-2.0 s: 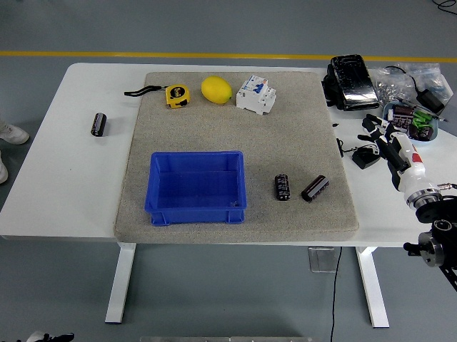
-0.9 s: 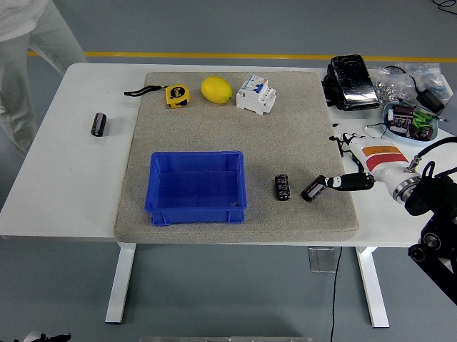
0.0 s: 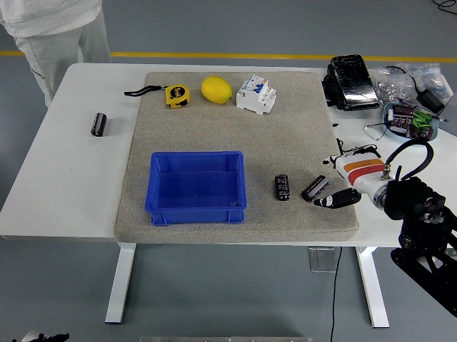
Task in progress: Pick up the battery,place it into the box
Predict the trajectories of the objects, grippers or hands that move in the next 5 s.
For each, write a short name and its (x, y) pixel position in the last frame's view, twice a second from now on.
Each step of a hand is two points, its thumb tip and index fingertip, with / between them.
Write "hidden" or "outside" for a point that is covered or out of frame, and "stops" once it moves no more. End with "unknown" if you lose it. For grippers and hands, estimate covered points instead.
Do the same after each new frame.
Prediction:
black cylindrical battery: (315, 188) (315, 188) (315, 188) (315, 188) (315, 188) (315, 188) (315, 188) (315, 189) (315, 188) (314, 184) (312, 174)
right robot hand: (313, 202)/(323, 162) (307, 206)/(318, 167) (305, 207)/(318, 170) (302, 203)/(318, 171) (300, 203)/(318, 173) (299, 202)/(318, 175) (301, 202)/(319, 175) (301, 202)/(320, 176) (301, 202)/(321, 176) (299, 198)/(320, 171) (298, 188)/(318, 161)

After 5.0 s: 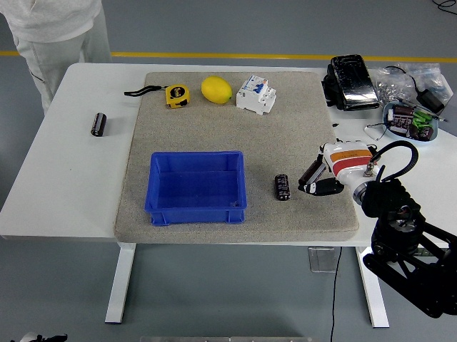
black cylindrical battery: (312, 174) (268, 157) (221, 172) (209, 193) stops
right robot hand: (298, 188)/(318, 161) (255, 175)/(273, 143) (212, 190)/(226, 156) (201, 202)/(207, 161) (204, 180)/(208, 134) (257, 177)/(259, 133) (272, 197)/(275, 159) (270, 206)/(271, 168) (273, 204)/(276, 170) (276, 204)/(282, 173) (276, 205)/(283, 177)

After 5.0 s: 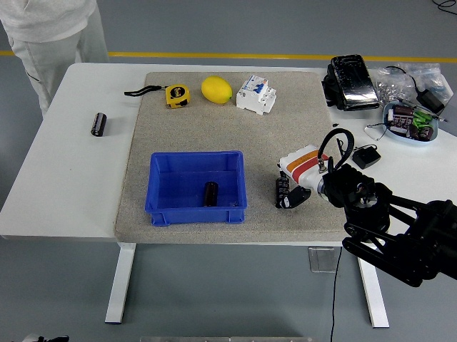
black cylindrical battery: (210, 194) (210, 194) (210, 194) (210, 194) (210, 194) (210, 194) (210, 194) (210, 194) (202, 194) (181, 195) (171, 196)
black cylindrical battery: (282, 191) (287, 188) (289, 189) (290, 189) (290, 189) (289, 189) (286, 177) (249, 157) (224, 173) (228, 187) (227, 189)
right robot hand: (276, 205)/(283, 177) (278, 199)/(286, 174) (281, 200)/(289, 175) (282, 202)/(292, 176) (283, 202)/(292, 175) (284, 202)/(290, 175) (281, 192)/(286, 164) (246, 174)/(249, 142) (221, 184)/(220, 151) (219, 186)/(217, 147) (232, 136)/(239, 94)

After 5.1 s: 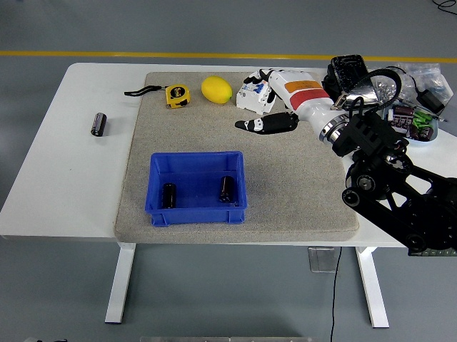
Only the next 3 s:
black cylindrical battery: (226, 189) (213, 188) (201, 187) (208, 187) (218, 188) (211, 188) (201, 187)
right robot hand: (236, 124)/(244, 81) (298, 103)/(306, 68) (370, 92)/(361, 79) (390, 89)/(370, 96) (388, 93)/(368, 99) (387, 94)/(367, 100) (384, 98)/(364, 104)
left robot hand: (66, 341)/(12, 341) (68, 341)/(13, 341) (70, 341)/(15, 341) (71, 340)/(16, 341) (73, 339)/(17, 341) (76, 339)/(20, 341) (79, 341)/(23, 341)

